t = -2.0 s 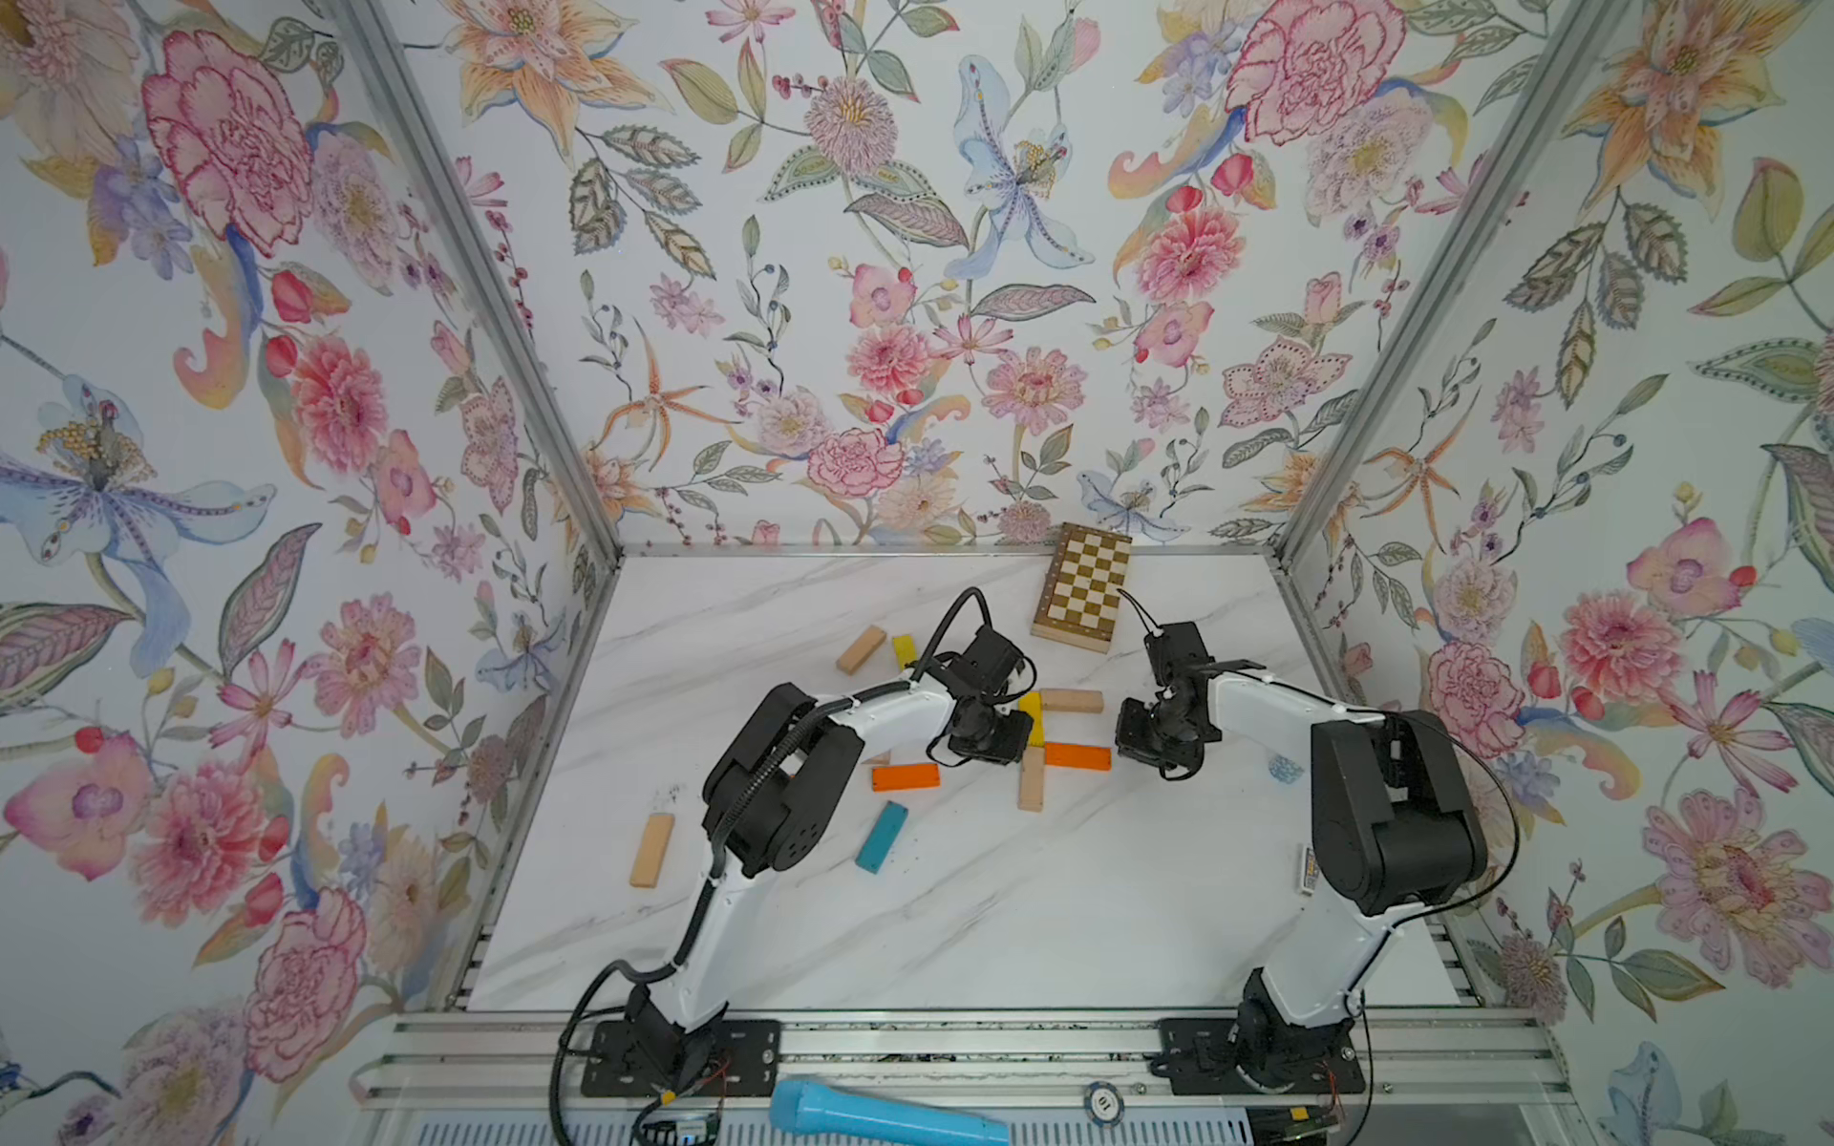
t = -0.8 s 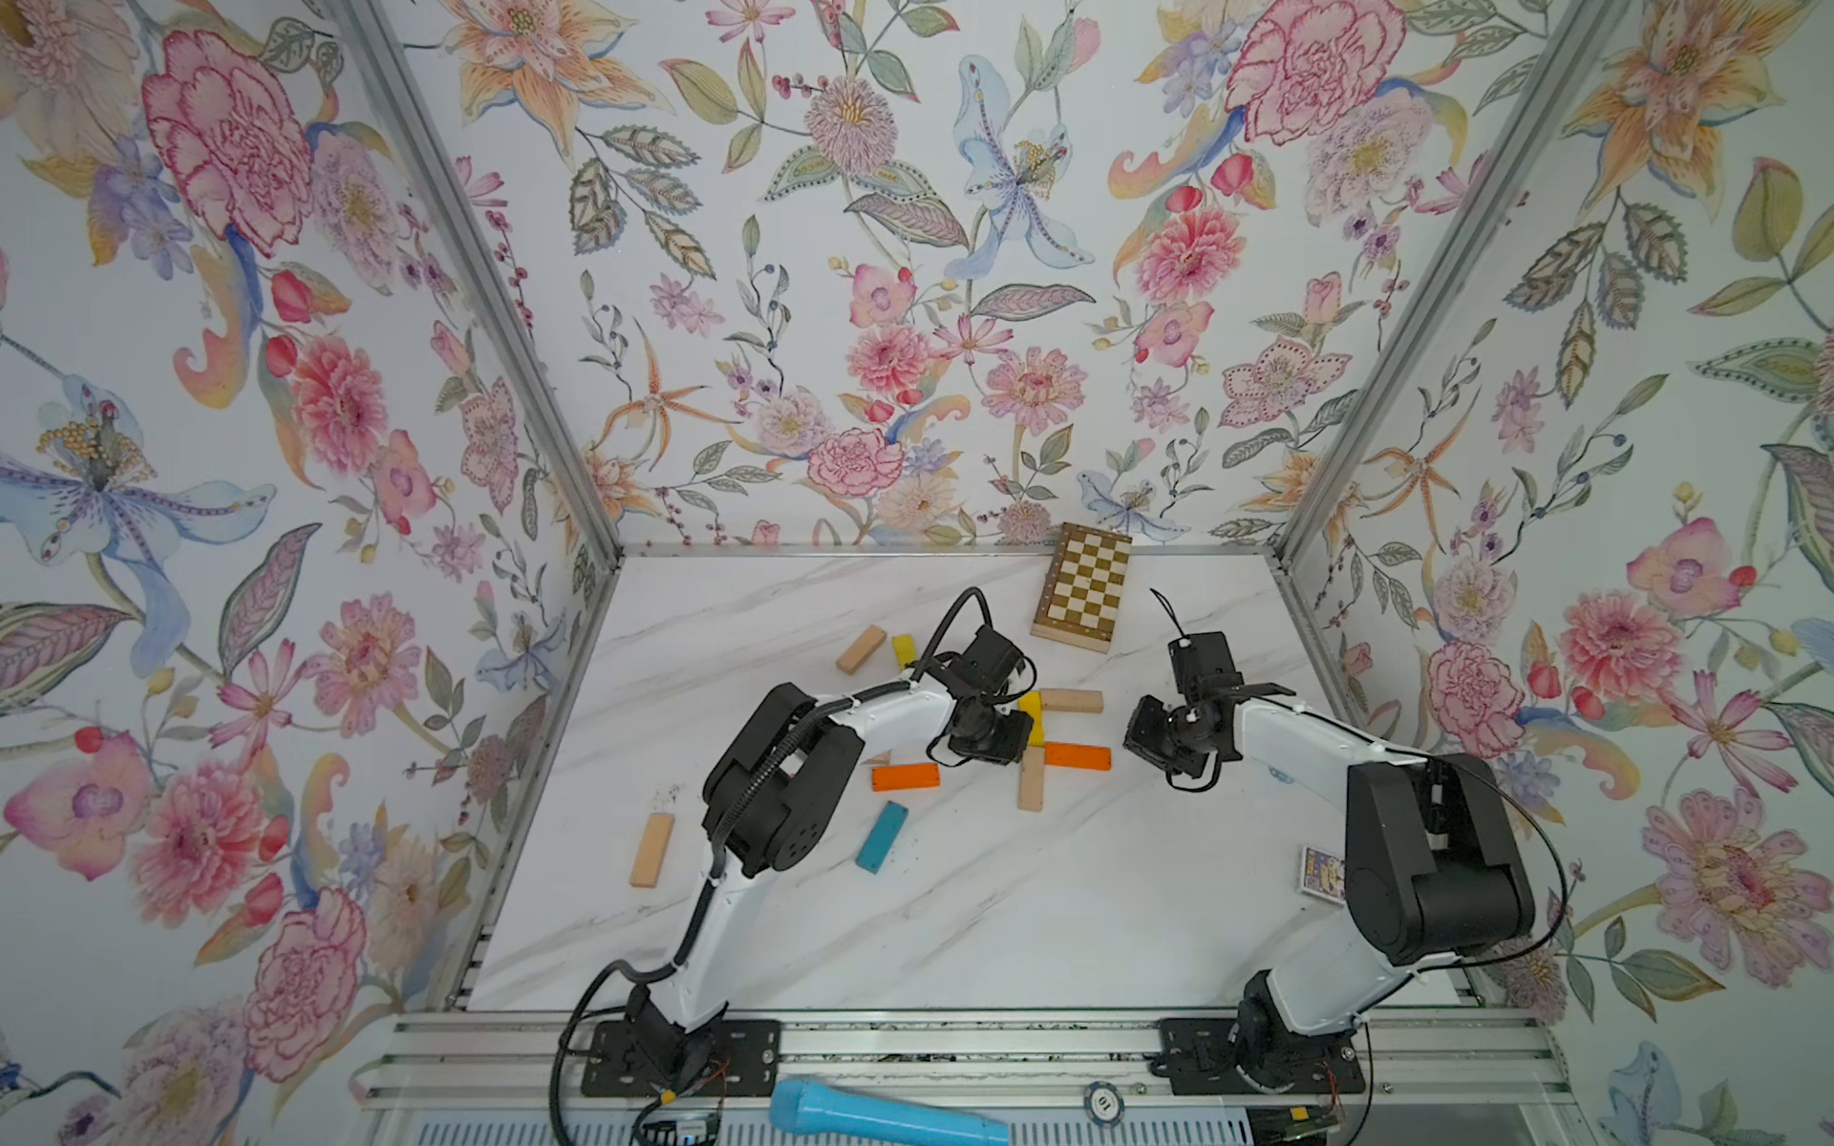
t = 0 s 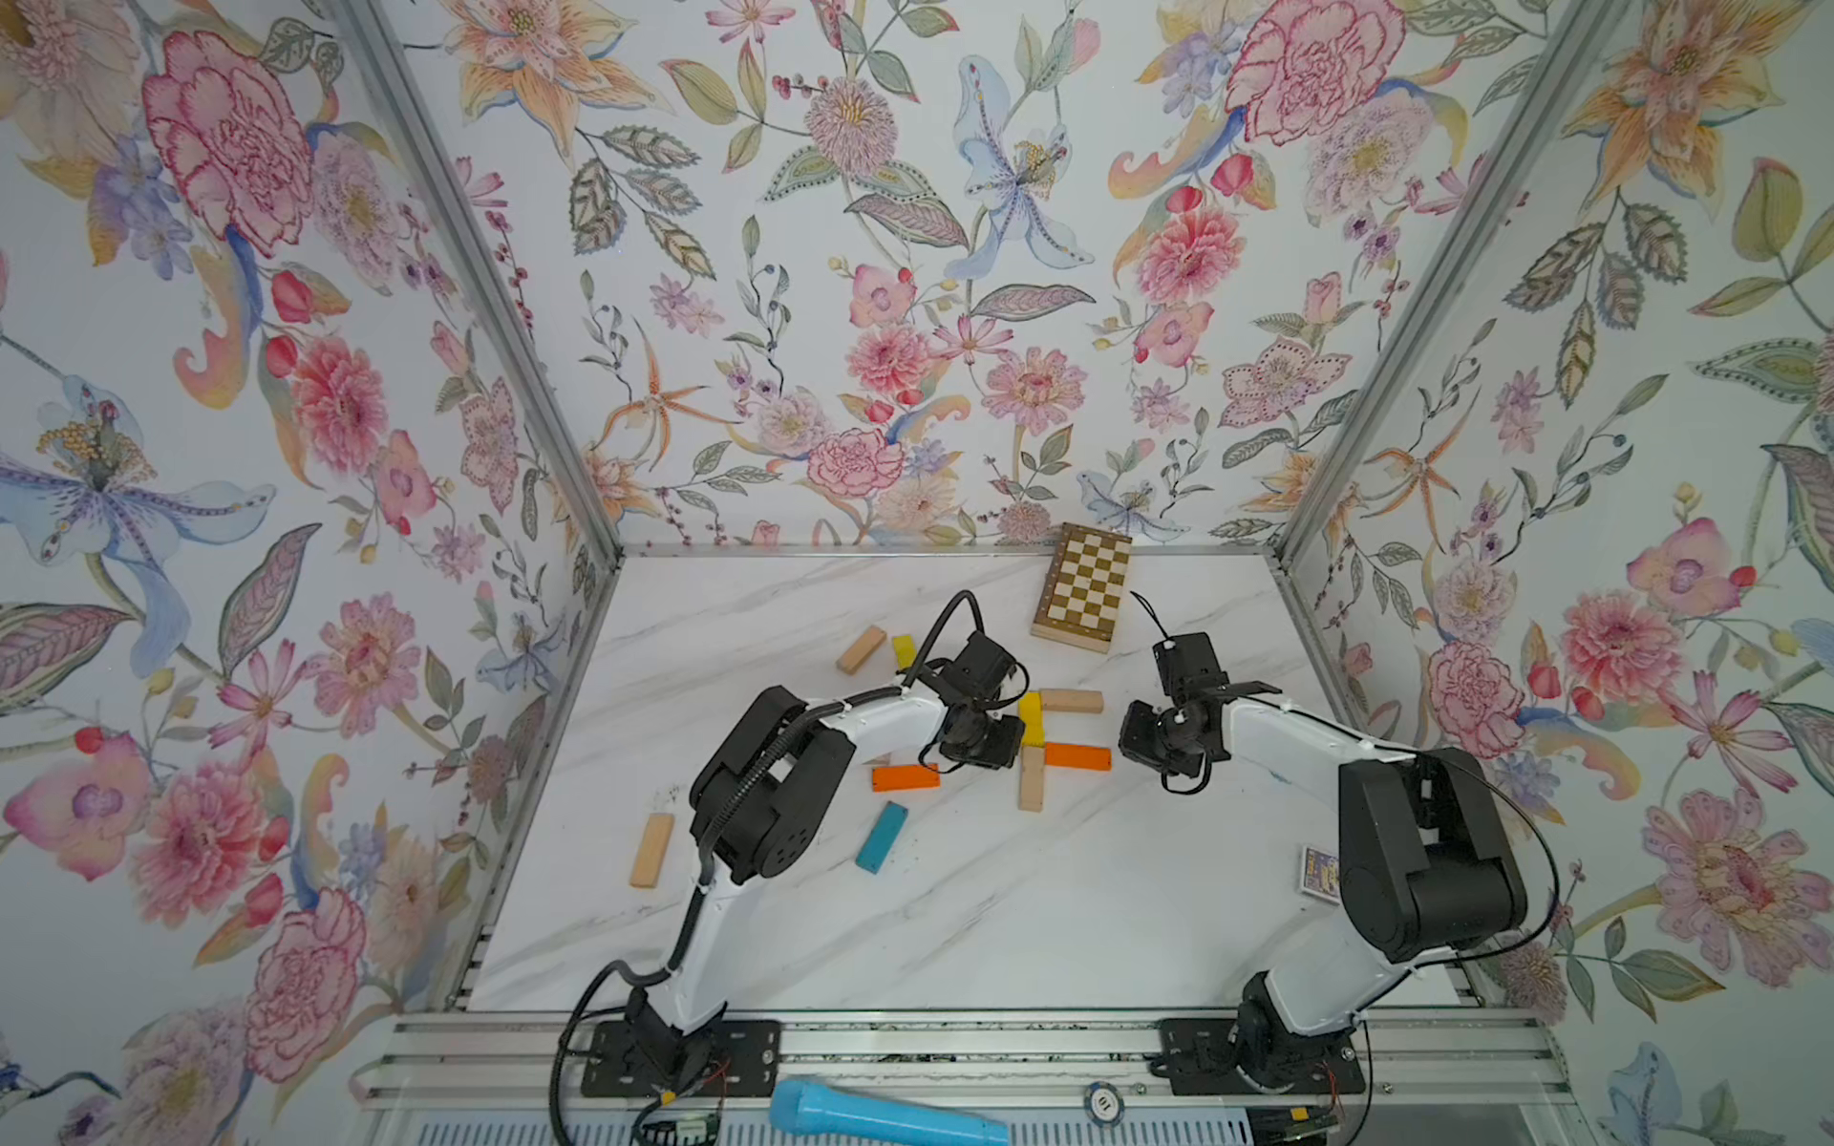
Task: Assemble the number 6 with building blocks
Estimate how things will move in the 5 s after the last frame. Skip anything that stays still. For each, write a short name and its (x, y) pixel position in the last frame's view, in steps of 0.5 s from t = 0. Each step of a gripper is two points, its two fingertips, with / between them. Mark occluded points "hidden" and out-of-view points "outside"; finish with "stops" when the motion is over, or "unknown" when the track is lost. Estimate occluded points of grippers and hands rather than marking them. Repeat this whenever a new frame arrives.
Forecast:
robot's left gripper: (1008, 756)/(1009, 757) (976, 770)/(979, 770) (955, 788)/(956, 789) (978, 801)/(979, 802) (1009, 811)/(1010, 812) (1022, 805)/(1023, 806) (1002, 807)/(1004, 808) (973, 747)/(980, 750) (900, 732)/(919, 734) (837, 777)/(892, 780) (771, 770)/(843, 752)
robot's right gripper: (1122, 748)/(1138, 755) (1086, 736)/(1103, 739) (1091, 741)/(1110, 744) (1105, 736)/(1123, 739) (1093, 751)/(1110, 754) (1095, 754)/(1112, 757) (1090, 768)/(1107, 770) (1066, 772)/(1084, 773) (1047, 785)/(1065, 785) (1011, 763)/(1035, 761) (930, 745)/(972, 737)

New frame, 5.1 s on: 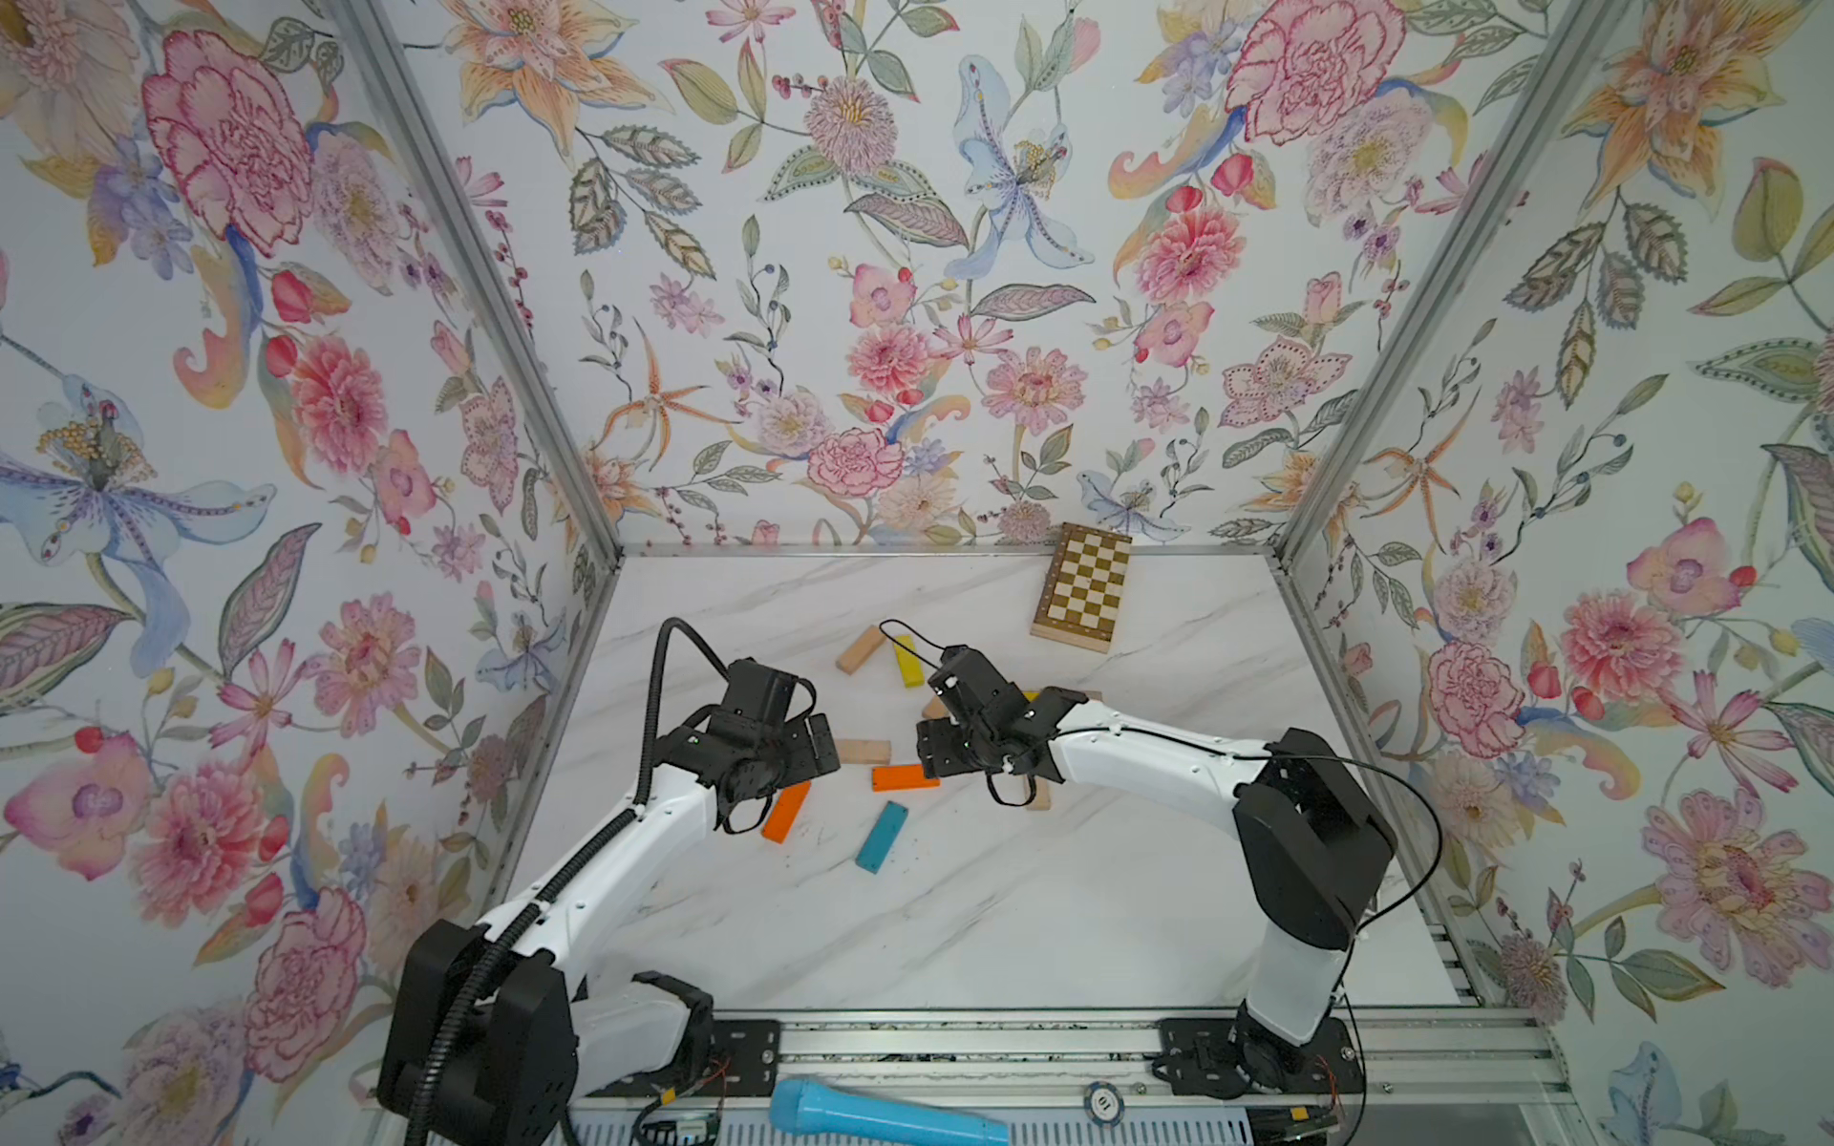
plain wooden block: (946, 696) hidden (946, 696) (946, 696) (947, 697) (972, 708) (1062, 753) (1126, 817) (1149, 865) (1131, 862) (1119, 857)
robot's left gripper: (758, 769)/(829, 746) (737, 770)/(806, 738) (743, 781)/(810, 748) (746, 779)/(812, 746) (747, 782)/(813, 750) (756, 780)/(821, 748) (789, 773)/(854, 748) (834, 736)/(901, 726) (851, 709)/(919, 704) (850, 697)/(919, 696) (851, 687)/(920, 690)
robot's right gripper: (920, 749)/(969, 741) (921, 704)/(967, 710) (937, 690)/(976, 701) (931, 678)/(968, 690) (942, 693)/(961, 700) (945, 675)/(962, 678) (1045, 705)/(1065, 706) (1128, 807)/(1148, 809) (1141, 853)/(1161, 859) (1118, 847)/(1138, 852) (1103, 847)/(1122, 849)

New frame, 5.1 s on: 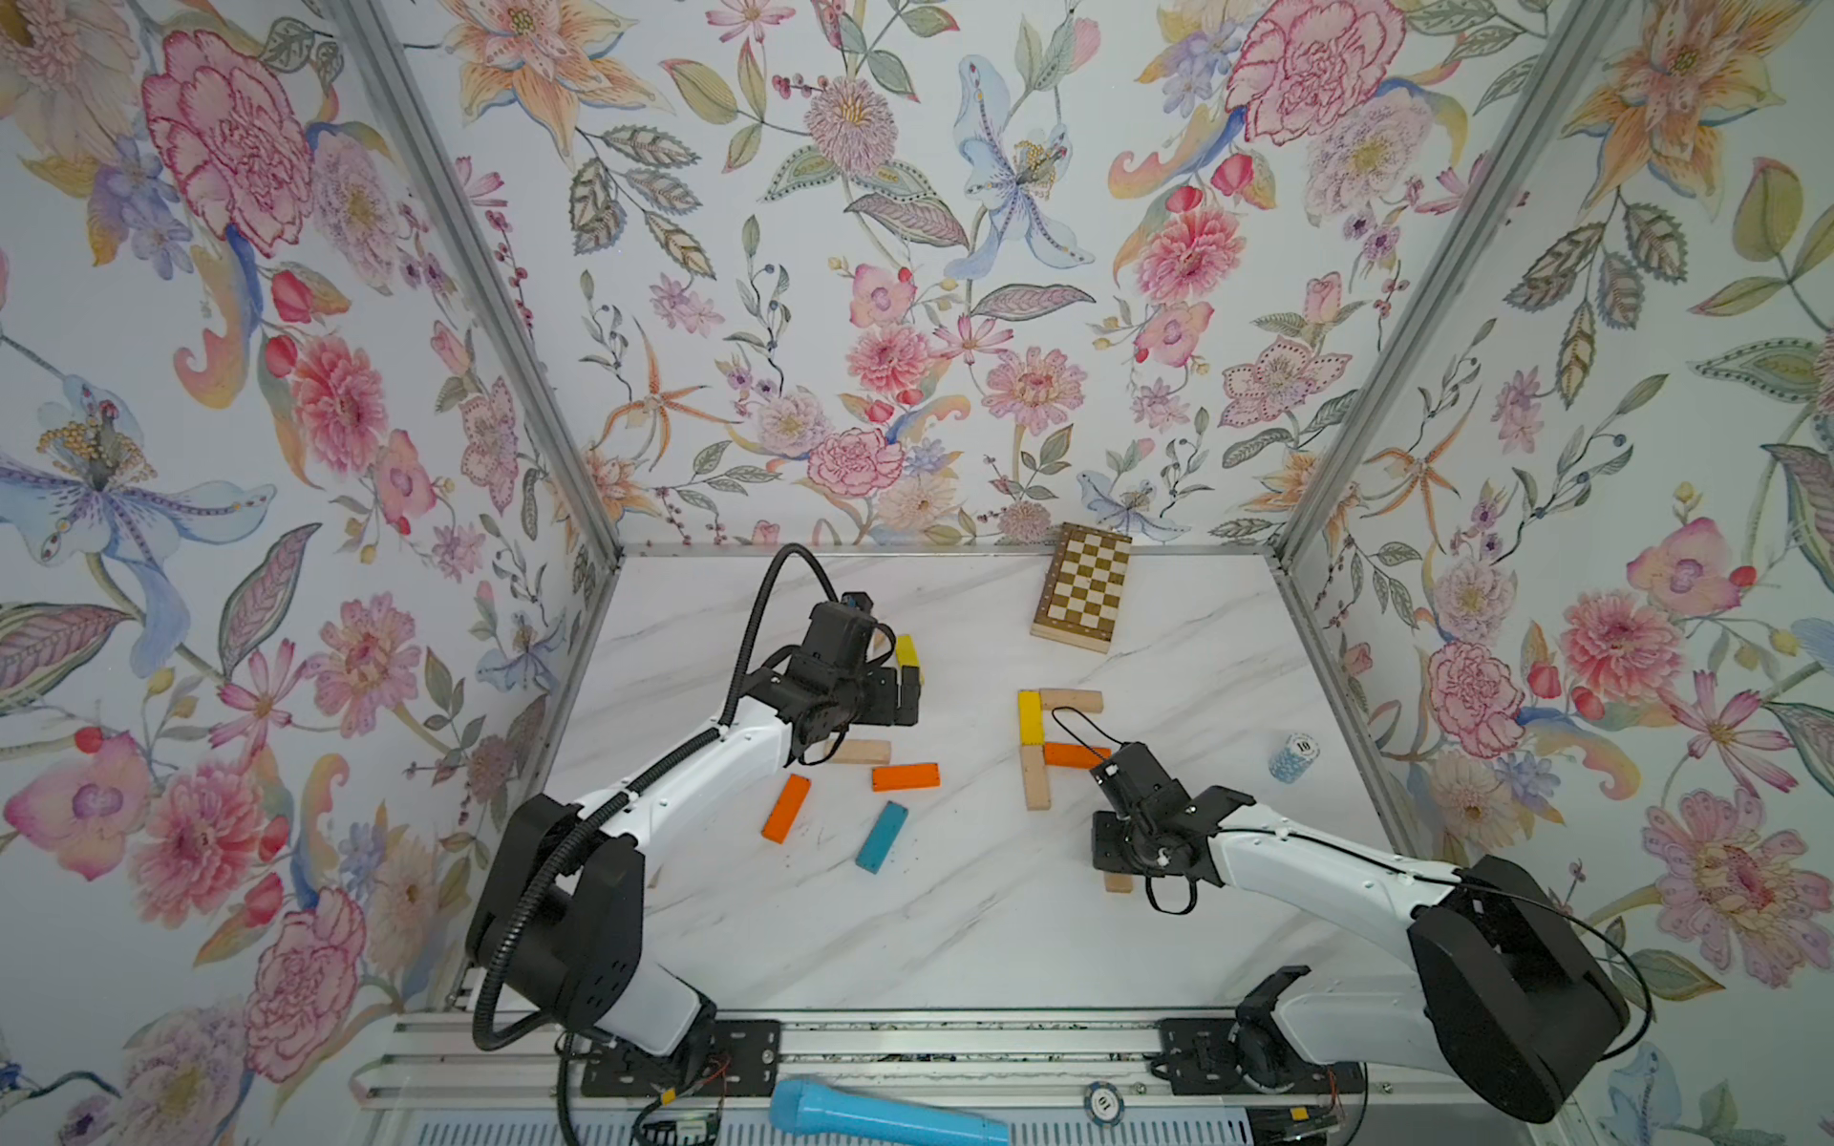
plain wooden block: (1118, 857) (1115, 839) (1112, 834) (1111, 824) stops
robot's right gripper: (1103, 847)/(1121, 848) (1099, 825)/(1118, 826) (1100, 820)/(1119, 820) (1097, 813)/(1116, 813) (1096, 808)/(1115, 808) (1091, 805)/(1119, 805) (1087, 776)/(1125, 776) (1078, 818)/(1117, 817) (1088, 822)/(1124, 823) (1097, 834)/(1125, 836) (1106, 850)/(1128, 853)

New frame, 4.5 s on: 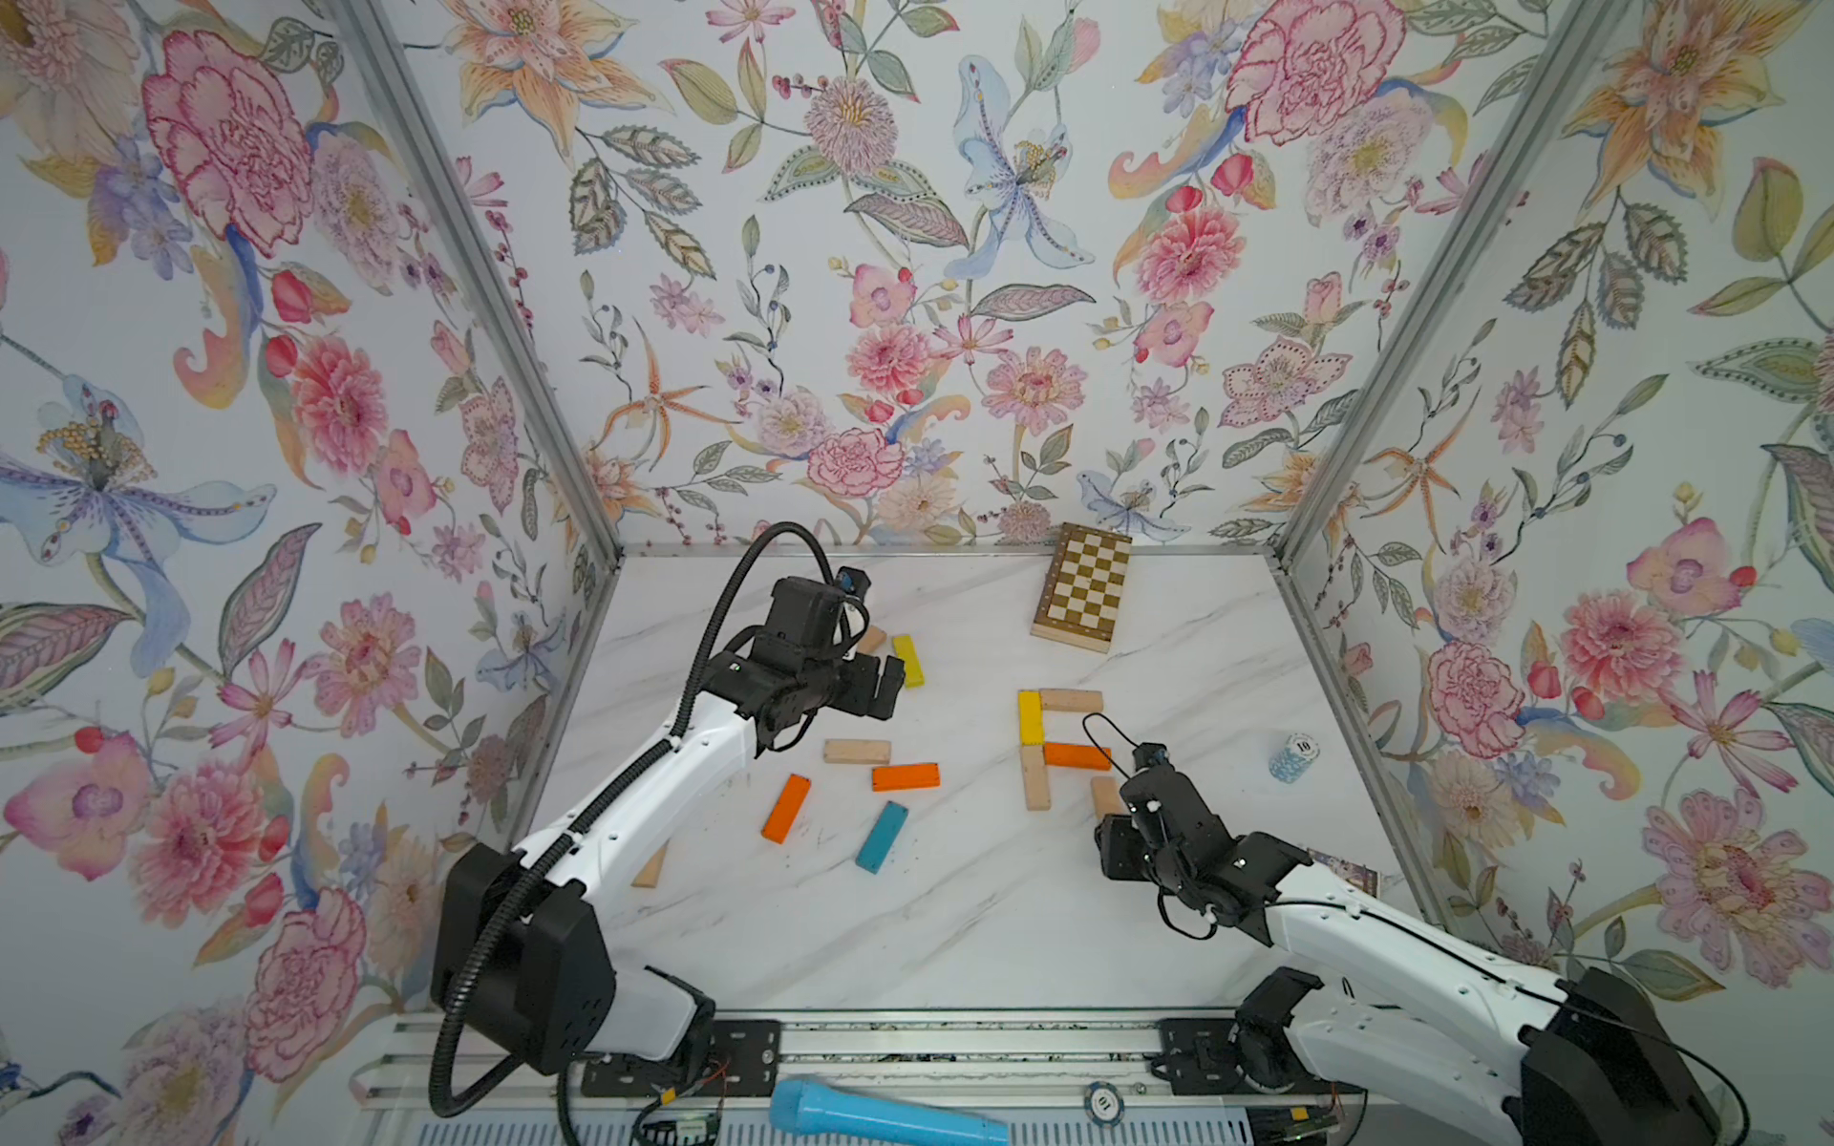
robot's left gripper: (832, 658)/(901, 678) (832, 656)/(900, 676) (830, 656)/(899, 675) (829, 655)/(897, 674) (828, 655)/(896, 672) (829, 654)/(897, 671) (830, 656)/(898, 672) (831, 657)/(898, 674) (829, 658)/(897, 675) (821, 684)/(889, 697) (827, 740)/(897, 754)
robot's right gripper: (1097, 834)/(1125, 836) (1106, 850)/(1128, 853) (1112, 857)/(1130, 860) (1112, 849)/(1129, 853) (1106, 840)/(1125, 844) (1107, 841)/(1124, 845) (1111, 845)/(1125, 849) (1110, 842)/(1125, 846) (1109, 840)/(1137, 847) (1102, 765)/(1142, 769) (1033, 771)/(1078, 765)

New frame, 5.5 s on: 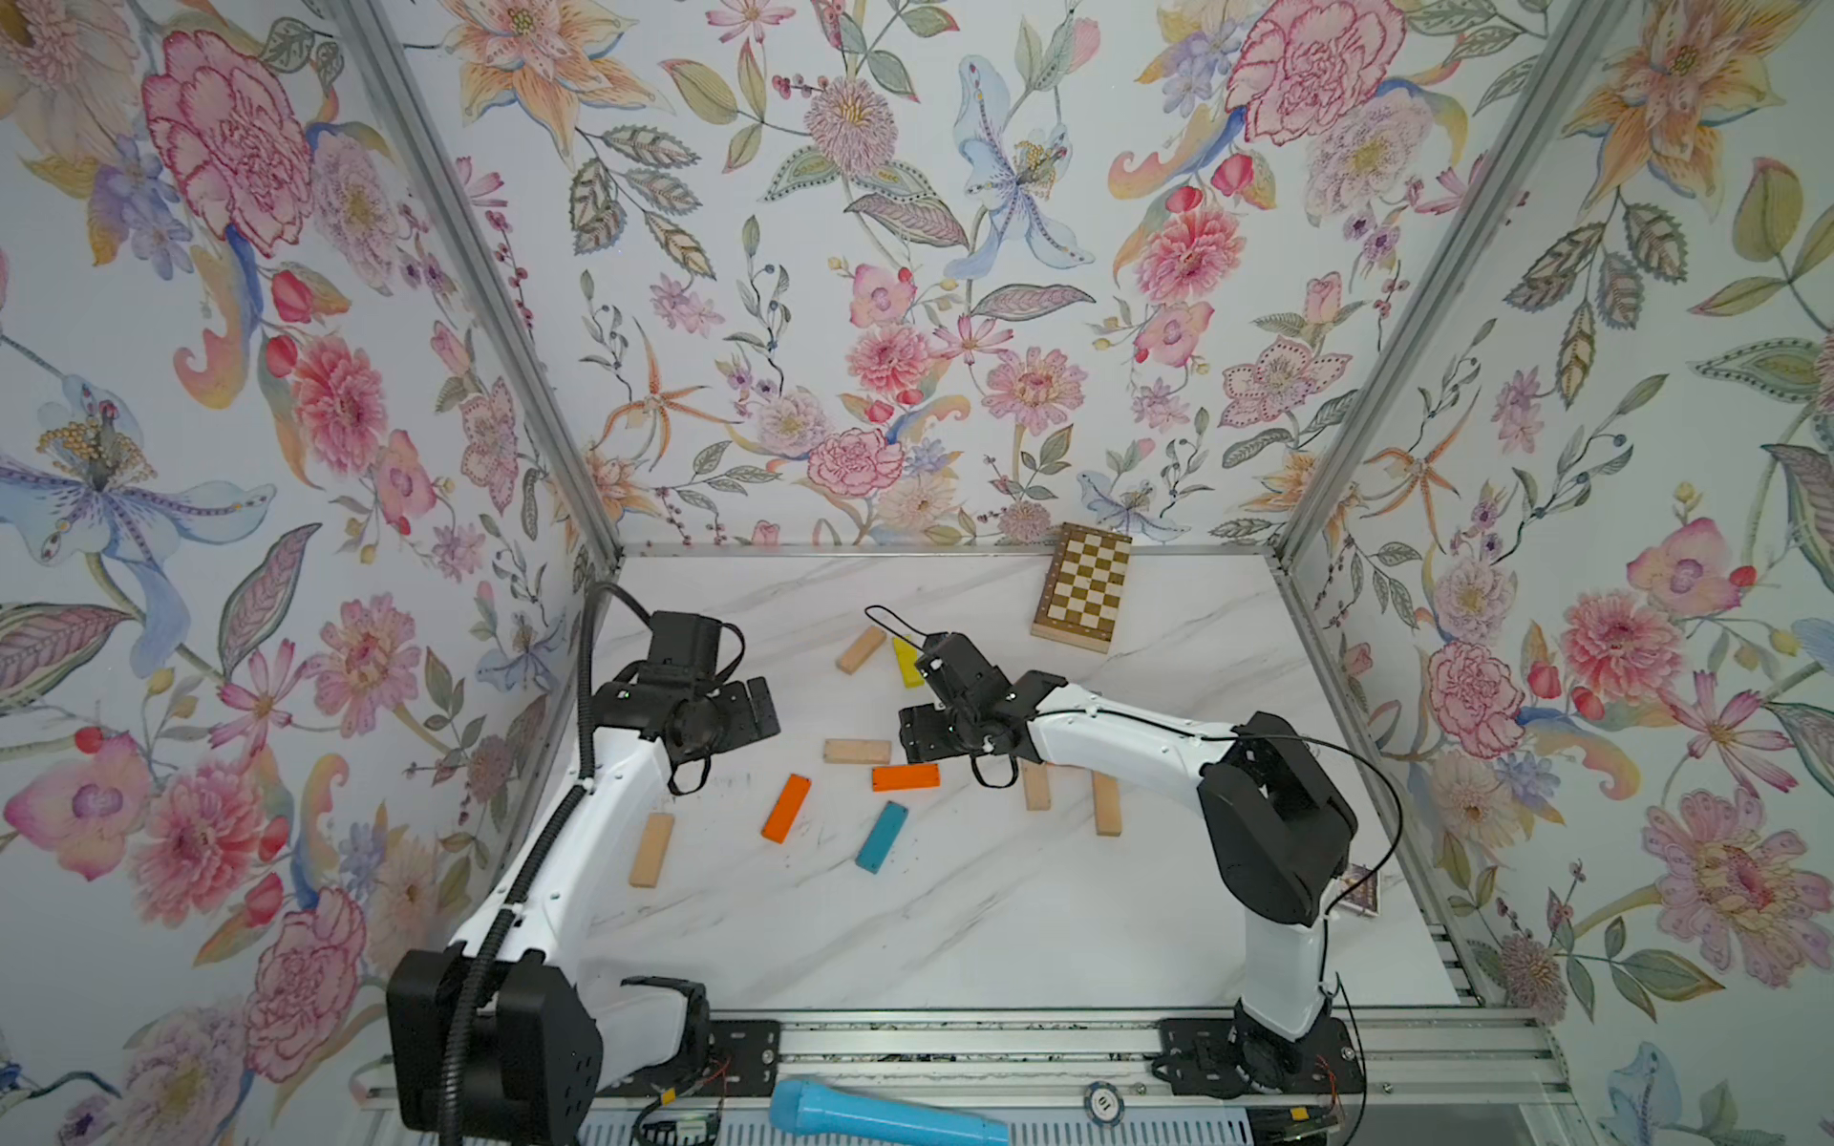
orange block: (906, 776) (906, 776) (906, 776) (906, 776) (906, 774) hidden hidden hidden (1043, 848) stops
robot's left gripper: (691, 740)/(766, 714) (657, 769)/(726, 723) (660, 764)/(727, 718) (664, 764)/(731, 718) (665, 759)/(732, 713) (674, 759)/(739, 714) (680, 762)/(744, 717) (684, 760)/(749, 717) (728, 770)/(800, 743) (853, 804)/(899, 813) (949, 827)/(966, 835)
robot's right gripper: (903, 737)/(954, 727) (859, 766)/(924, 752) (870, 774)/(938, 764) (868, 783)/(934, 773) (873, 774)/(933, 764) (942, 798)/(1009, 790) (1000, 867)/(1067, 860) (995, 851)/(1065, 846) (1008, 828)/(1081, 822) (1077, 815)/(1141, 831) (1071, 848)/(1118, 865)

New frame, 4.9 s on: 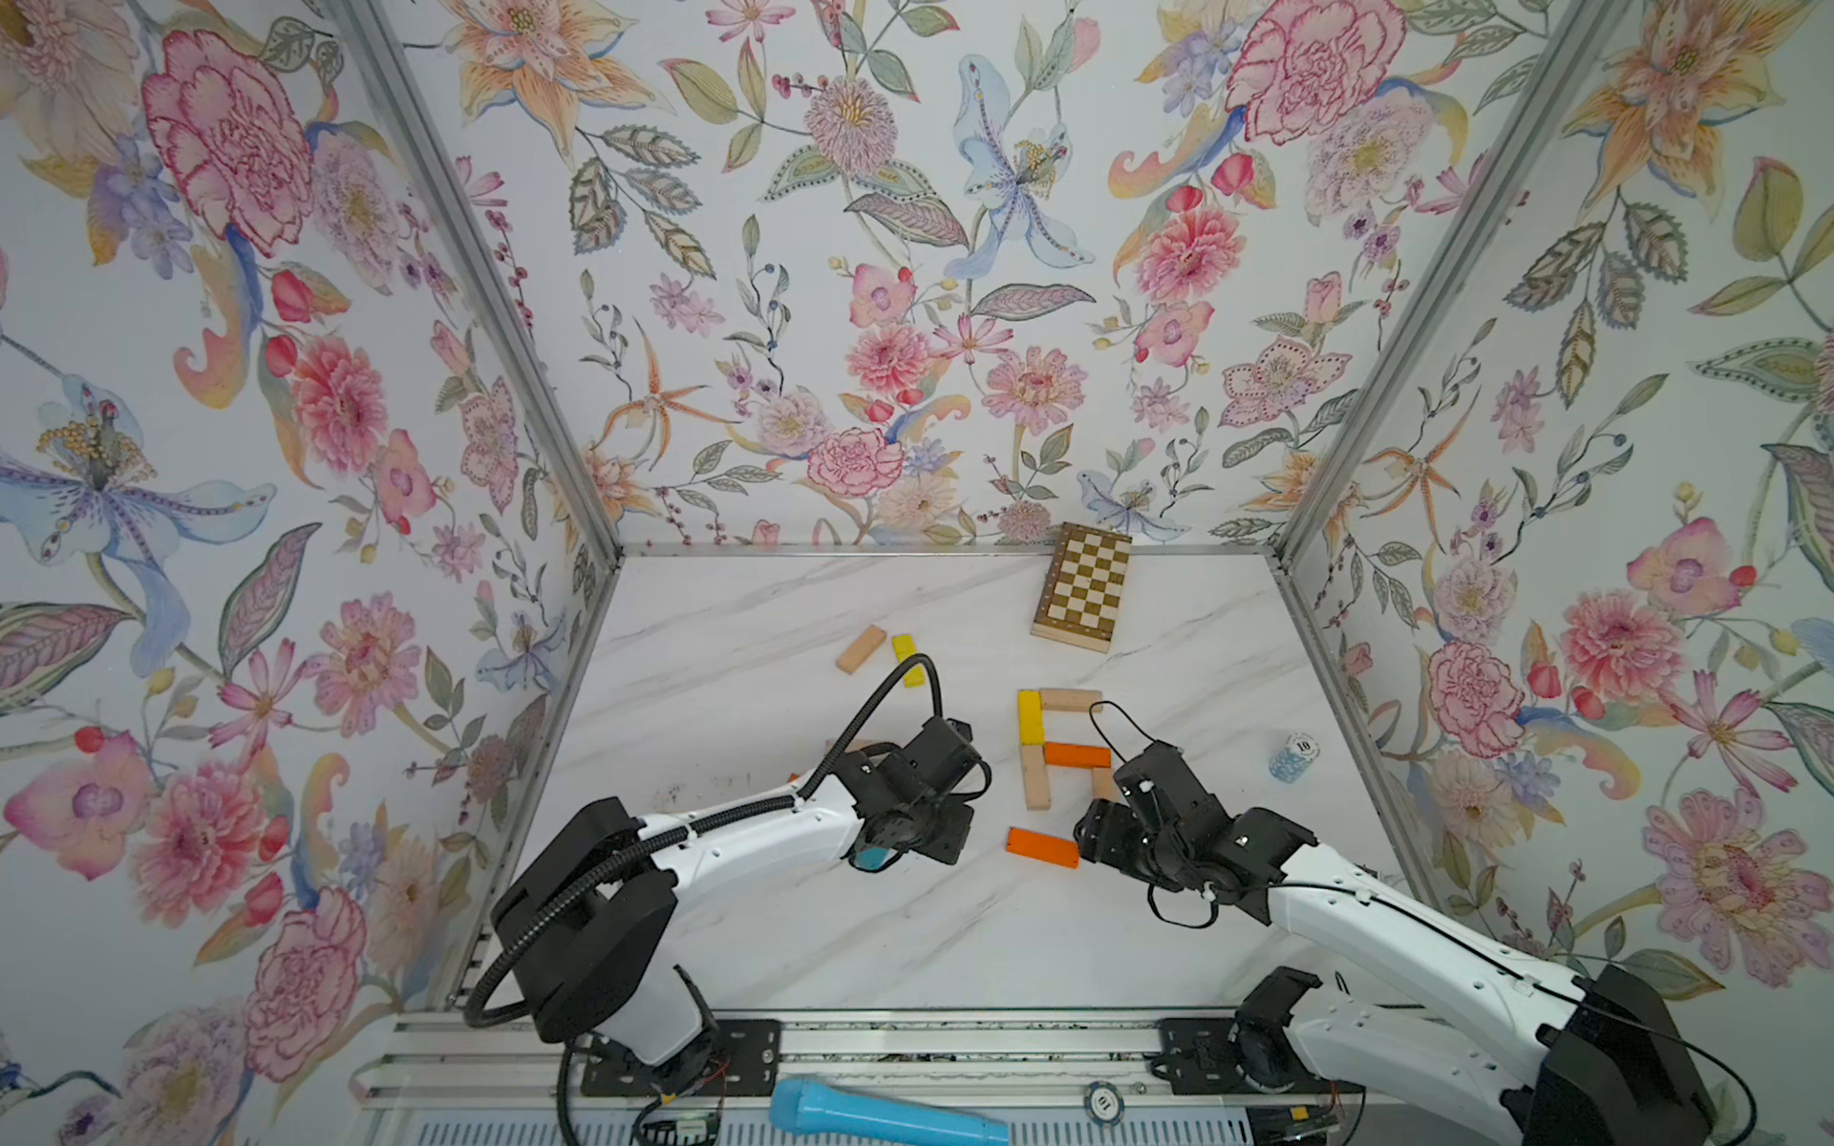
robot's left gripper: (938, 826)/(960, 835) (962, 850)/(964, 851) (990, 844)/(991, 844) (1003, 839)/(1005, 840) (1002, 841)/(1004, 842) (1005, 838)/(1007, 839) (1014, 829)/(1015, 830) (1018, 826)/(1019, 826) (1019, 827)/(1020, 828) (1019, 822)/(1020, 823) (1004, 814)/(1006, 814)
robot's right gripper: (1076, 833)/(1126, 852) (1059, 855)/(1090, 870) (1056, 856)/(1080, 869) (1061, 846)/(1084, 859) (1055, 834)/(1076, 846) (1056, 817)/(1080, 830) (1054, 787)/(1090, 806) (1114, 774)/(1147, 798) (1115, 797)/(1146, 822) stops

